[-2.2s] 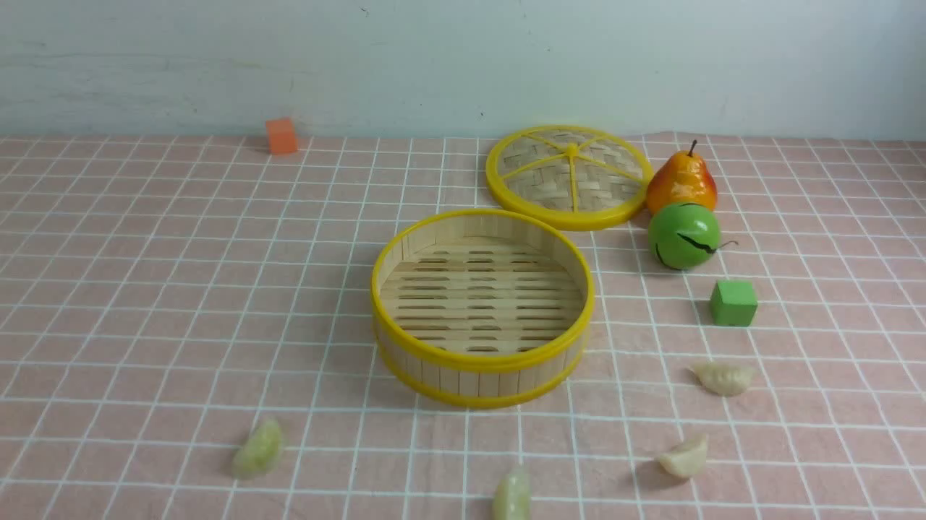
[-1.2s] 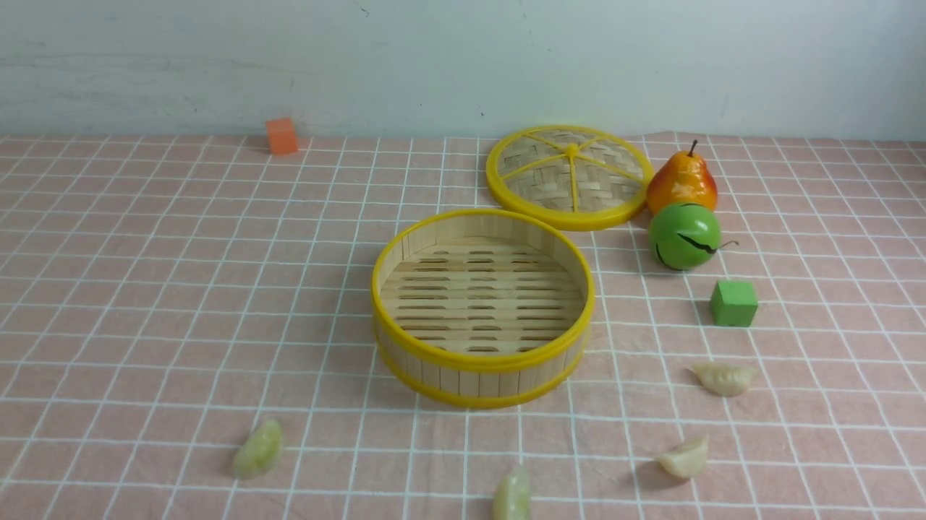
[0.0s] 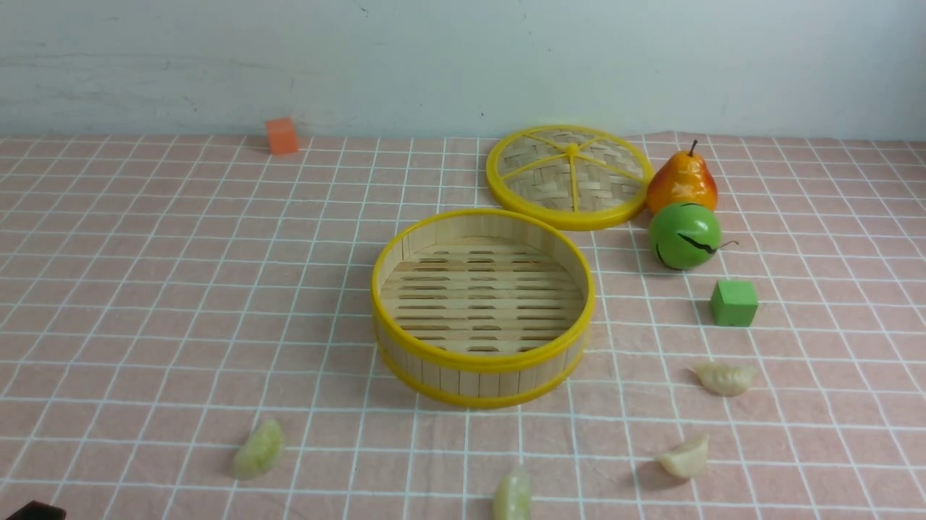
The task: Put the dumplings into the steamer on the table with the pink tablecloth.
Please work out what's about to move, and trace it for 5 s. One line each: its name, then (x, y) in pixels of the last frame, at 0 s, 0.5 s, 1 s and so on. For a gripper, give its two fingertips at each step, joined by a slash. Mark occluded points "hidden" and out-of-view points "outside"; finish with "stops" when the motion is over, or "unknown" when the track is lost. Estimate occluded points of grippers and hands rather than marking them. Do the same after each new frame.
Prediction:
pale green dumpling: (259, 449) (259, 449) (259, 449) (259, 449) (259, 451) (307, 398) (428, 333) (515, 305) stops
robot's left gripper: outside (35, 504)/(34, 483) (108, 421)/(109, 421) (215, 437)/(223, 440) (248, 395)/(300, 424) (264, 438)/(293, 452) (505, 257)/(537, 267) (513, 303)/(542, 309) (477, 196)/(541, 207) (423, 423)/(493, 453) (485, 500)/(537, 517)
robot's right gripper: outside outside (922, 373)/(923, 373) outside outside outside outside outside outside outside/(877, 515) outside

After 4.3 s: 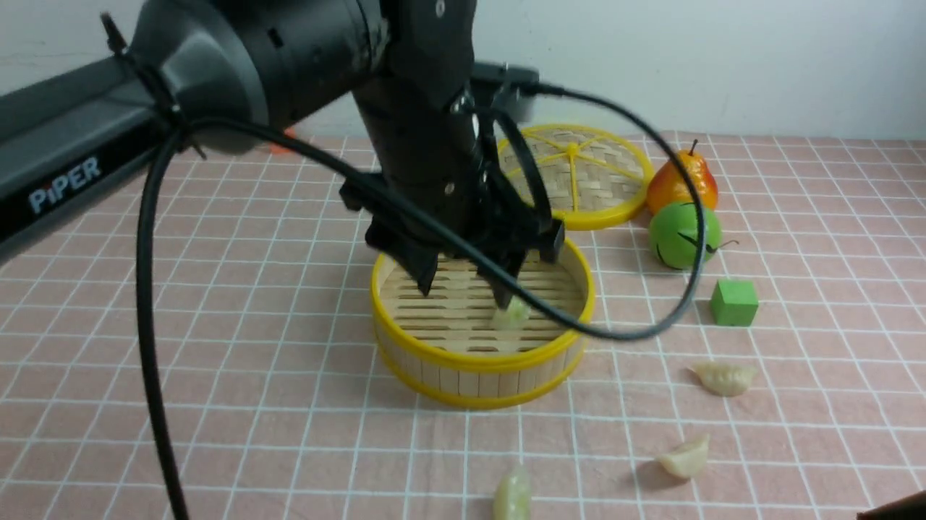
pale green dumpling: (512, 495) (510, 498) (508, 500) (456, 313) (426, 299) stops
white dumpling: (684, 458) (684, 458) (684, 458) (684, 458) (684, 458) (684, 458) (684, 458) (684, 458) hidden hidden (463, 332)
robot's left gripper: (438, 274)/(508, 293) (474, 491)/(541, 514) (495, 494)/(525, 506) (450, 265)/(479, 270) (404, 301)/(448, 309) (337, 108)/(391, 117) (127, 173)/(127, 173) (43, 460)/(43, 460) (53, 464)/(53, 464) (59, 451)/(59, 451) (50, 462)/(50, 462)
robot's right gripper: outside outside/(884, 517) outside outside outside/(919, 506) (858, 419)/(858, 419) (717, 433)/(719, 429) (683, 493)/(682, 440) (667, 420)/(673, 396) (467, 283)/(485, 267) (458, 319)/(495, 288)

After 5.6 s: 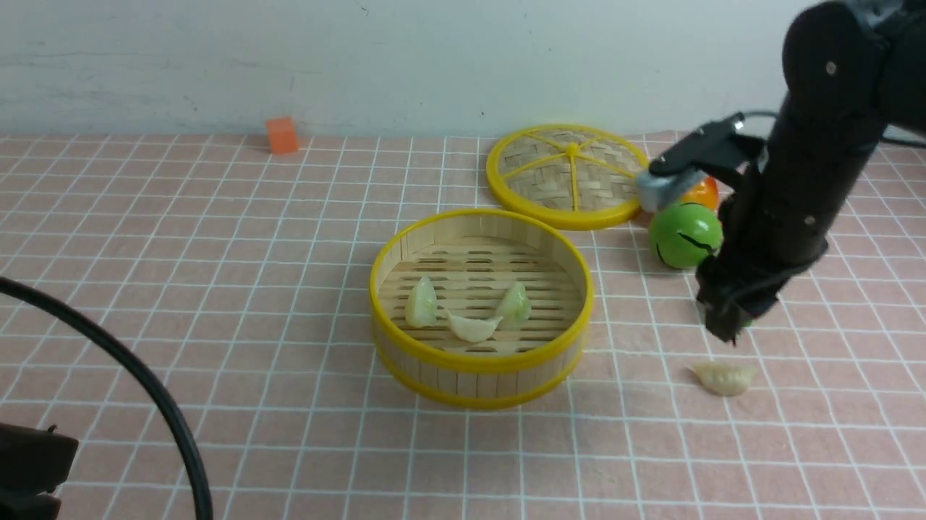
white dumpling: (723, 377) (725, 370) (689, 351) (596, 315) (503, 279) (485, 272) stops
robot's left gripper: (53, 454)/(53, 454) (52, 454)/(54, 454) (50, 453)/(54, 454) (49, 453)/(55, 454) outside outside stops
robot's right gripper: (709, 326)/(744, 295) (712, 401)/(729, 365) (679, 311)/(692, 296) (489, 252)/(504, 241) (470, 275)/(506, 250) (569, 60)/(570, 59) (723, 187)/(724, 186) (916, 359)/(920, 355) (893, 451)/(893, 451) outside outside

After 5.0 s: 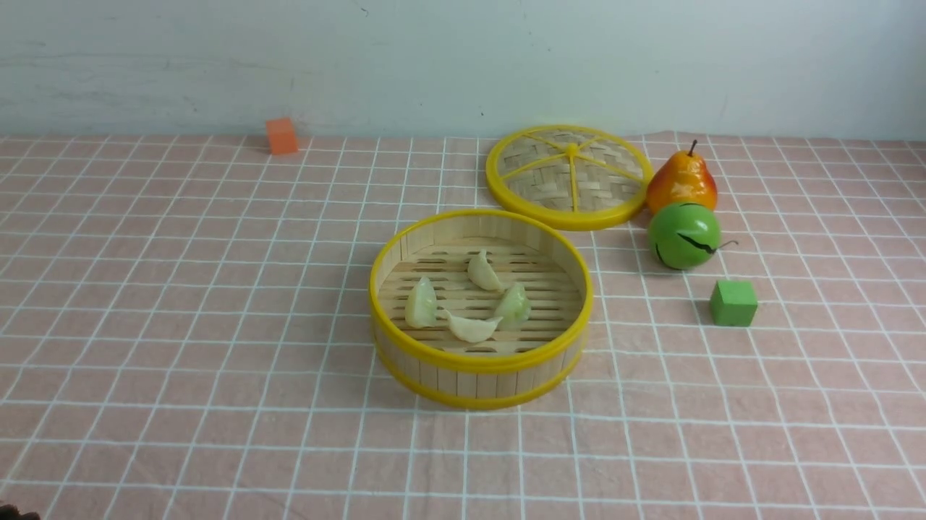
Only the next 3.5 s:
robot's left gripper: outside outside outside (35, 503)/(35, 503) outside outside stops

